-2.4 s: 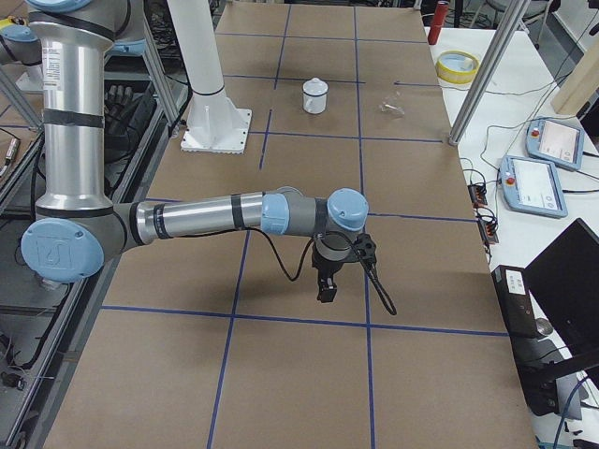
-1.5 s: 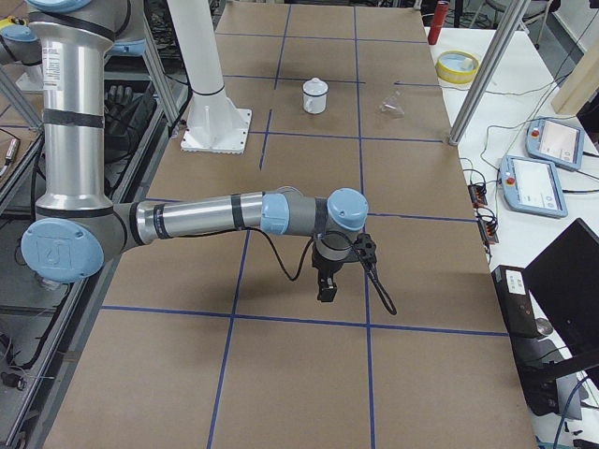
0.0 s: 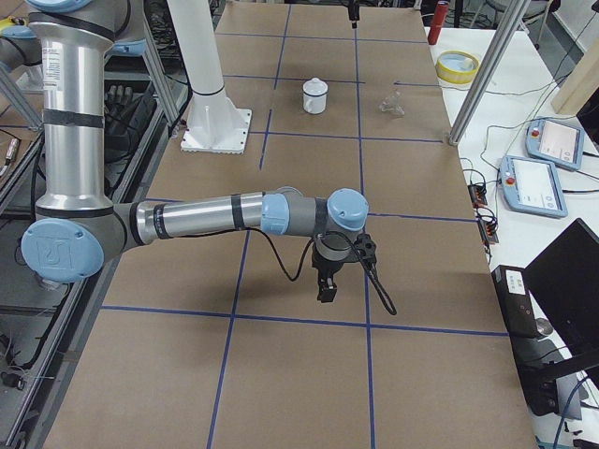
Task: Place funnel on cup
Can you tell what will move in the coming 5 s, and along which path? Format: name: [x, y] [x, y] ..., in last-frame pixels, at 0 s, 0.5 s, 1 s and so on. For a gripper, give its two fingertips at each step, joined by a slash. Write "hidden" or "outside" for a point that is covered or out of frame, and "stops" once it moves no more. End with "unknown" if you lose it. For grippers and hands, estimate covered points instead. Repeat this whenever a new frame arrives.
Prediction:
white lid with knob: [315, 86] [315, 86] [315, 86] [315, 86] [315, 84] [314, 76] [314, 68] [310, 66] [308, 76] [308, 79] [307, 81]
robot's left gripper: [356, 26]/[353, 33] [332, 59]/[333, 67] [318, 75]/[319, 85] [314, 80]/[315, 89] [314, 83]/[314, 88] [314, 81]/[315, 85] [315, 66]/[315, 70] [308, 60]/[307, 63] [307, 73]/[306, 76] [306, 78]/[306, 81] [307, 75]/[306, 81]

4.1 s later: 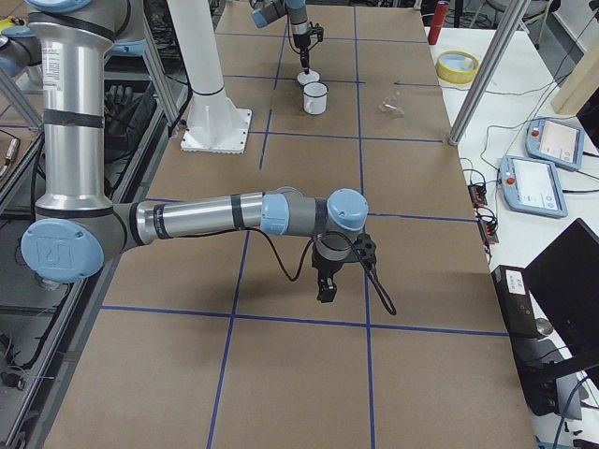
clear funnel: [392, 105] [392, 105] [392, 105] [392, 105] [392, 105] [392, 105] [394, 103] [399, 96] [401, 88] [376, 68] [353, 59]
robot's left gripper: [307, 74]/[306, 78] [306, 78]/[306, 81] [307, 73]/[306, 80] [322, 60]/[324, 65] [352, 71]/[364, 69] [379, 90]/[393, 83] [388, 100]/[402, 93] [399, 96]/[403, 94] [408, 84]/[408, 83] [388, 65]/[389, 65] [358, 47]/[359, 47]

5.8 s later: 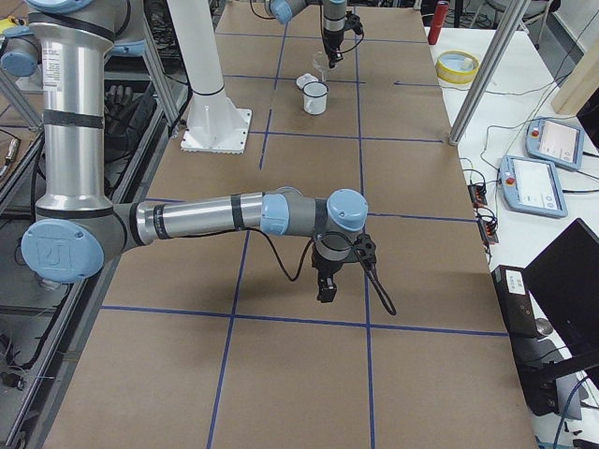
clear funnel: [321, 64] [316, 76] [315, 82] [314, 86] stops
robot's left gripper: [330, 71]/[331, 71] [323, 84]/[323, 85] [324, 90]/[324, 91] [322, 93]/[323, 93] [319, 96]/[319, 97] [318, 94]/[319, 98] [317, 76]/[320, 87] [330, 41]/[328, 50] outside/[335, 7] outside outside

